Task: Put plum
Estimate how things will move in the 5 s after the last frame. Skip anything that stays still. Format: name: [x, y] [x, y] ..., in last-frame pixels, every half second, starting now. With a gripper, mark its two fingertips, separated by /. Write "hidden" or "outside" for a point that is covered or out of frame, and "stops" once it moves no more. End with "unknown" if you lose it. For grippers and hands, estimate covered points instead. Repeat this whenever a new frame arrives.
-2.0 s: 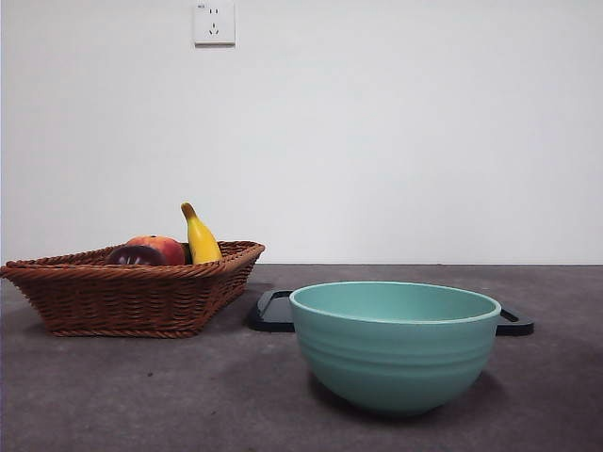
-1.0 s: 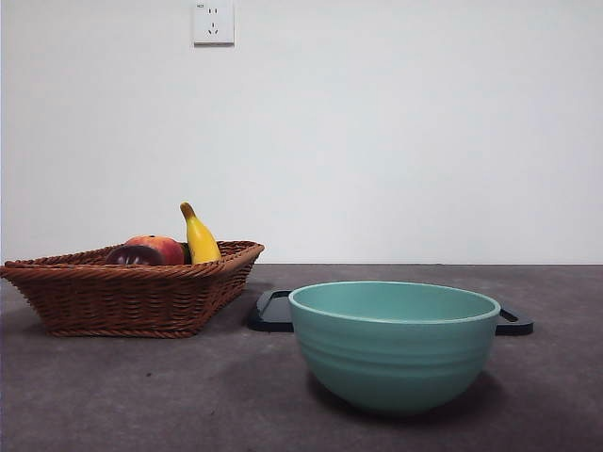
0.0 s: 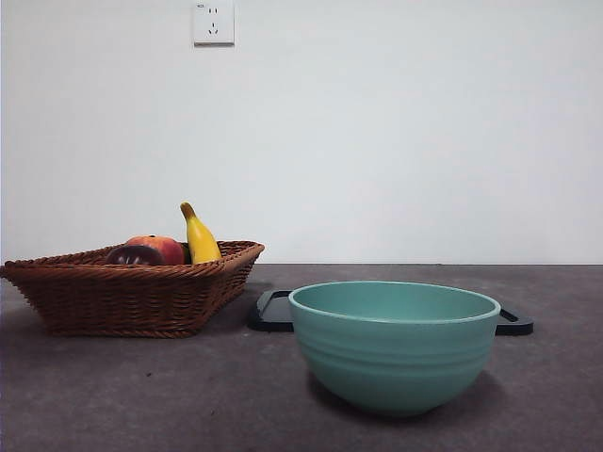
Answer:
dark red plum: [135, 275] [135, 275] [135, 275] [135, 275] [135, 275] [141, 232] [203, 125] [340, 157] [386, 283] [389, 323] [390, 335]
left gripper: outside outside outside [50, 106]/[115, 73] [102, 238]/[165, 232] [115, 245]/[167, 243] [181, 152]/[223, 129] [312, 191]/[368, 159] [355, 299]/[418, 295] [362, 326]/[426, 324] [363, 208]/[428, 189]

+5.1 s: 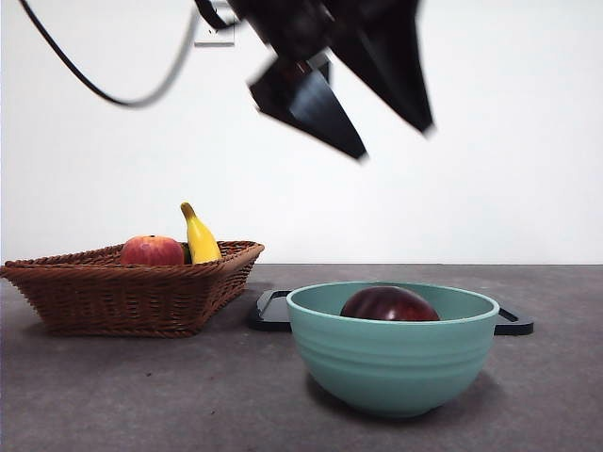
dark red plum: [390, 335] [390, 335] [390, 335] [390, 335] [390, 335] [384, 312] [365, 245] [372, 216] [379, 268] [379, 275] [373, 277]
teal bowl: [393, 347] [393, 347] [393, 347] [393, 347] [393, 347] [386, 323] [366, 254] [375, 222] [381, 275] [379, 282] [375, 285]
left gripper: [363, 156]/[429, 130] outside [101, 112]/[144, 35] [98, 114]/[140, 36] [102, 110]/[142, 27] stops
right gripper: outside outside outside outside [452, 214]/[507, 245] [429, 285]/[463, 287] [418, 225]/[430, 228] [418, 203]/[428, 206] [420, 258]/[430, 260] [419, 270]/[430, 273] [409, 248]/[441, 257]

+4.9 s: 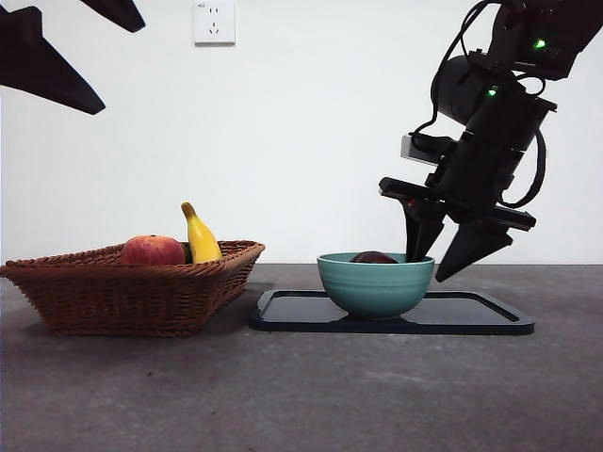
left gripper: [102, 110]/[142, 27] [102, 110]/[142, 27] [102, 110]/[142, 27] [103, 109]/[143, 26] [104, 109]/[143, 26] [104, 109]/[143, 26] [114, 104]/[153, 22] [163, 77]/[204, 3] [271, 93]/[325, 41] [333, 187]/[392, 164] [346, 247]/[405, 240]
right gripper: [408, 271]/[438, 280] [412, 190]/[448, 199] [449, 50]/[488, 69] outside [580, 68]/[601, 105] [572, 61]/[601, 99] [570, 59]/[601, 97] [570, 59]/[601, 97] [568, 54]/[601, 96] [589, 48]/[601, 91] outside

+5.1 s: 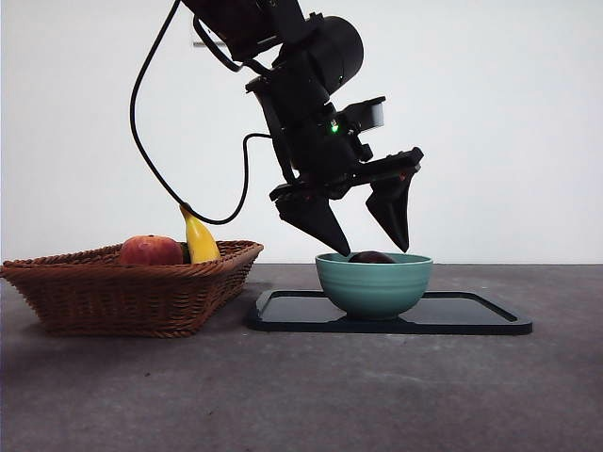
dark red plum: [373, 277] [372, 277] [375, 262] [370, 201] [334, 58] hidden [124, 104] [126, 224] [132, 270] [131, 275] [131, 275]
left gripper: [347, 255]/[405, 251] [351, 275]/[405, 274] [356, 261]/[405, 260] [350, 198]/[394, 192] [316, 58]/[357, 43] outside [93, 158]/[145, 157] [107, 215]/[155, 216] [113, 265]/[161, 268] [101, 217]/[158, 216] [76, 143]/[128, 116]

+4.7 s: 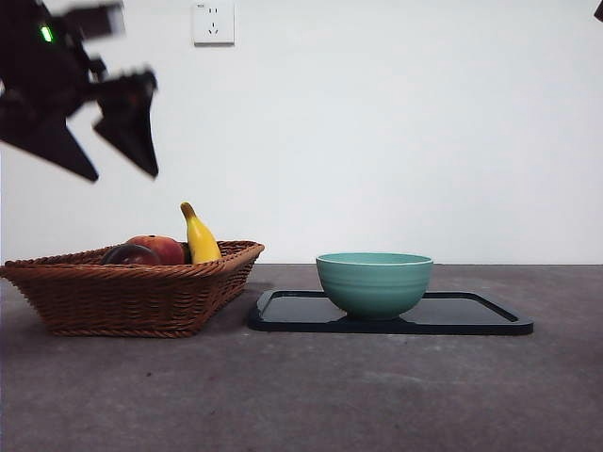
teal bowl: [375, 284] [375, 284] [375, 284] [375, 284] [375, 284] [375, 284] [379, 284] [385, 168] [401, 201] [411, 251] [398, 338]
left gripper: [95, 180]/[155, 176] [64, 120]/[111, 78] [39, 72]/[76, 0] stops
right gripper: [596, 17]/[601, 58] [595, 16]/[601, 57] [588, 14]/[601, 55] [509, 58]/[552, 91] [431, 164]/[481, 182] [400, 257]/[445, 269] [419, 267]/[429, 270] [428, 156]/[437, 160] [447, 178]/[458, 182] [459, 218]/[472, 222] [446, 303]/[462, 305]

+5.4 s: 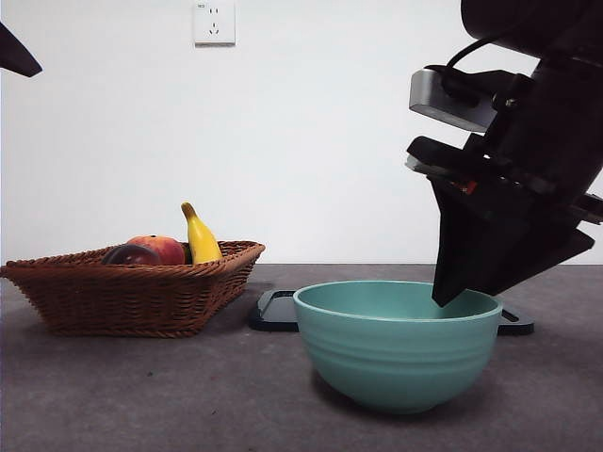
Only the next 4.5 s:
left gripper: [40, 72]/[76, 0] [36, 73]/[73, 0] [36, 73]/[73, 0] [36, 72]/[73, 0] [45, 53]/[79, 0] [54, 36]/[85, 0] outside outside outside outside
right gripper: [438, 304]/[468, 306] [427, 203]/[482, 214] outside outside outside outside outside outside outside outside

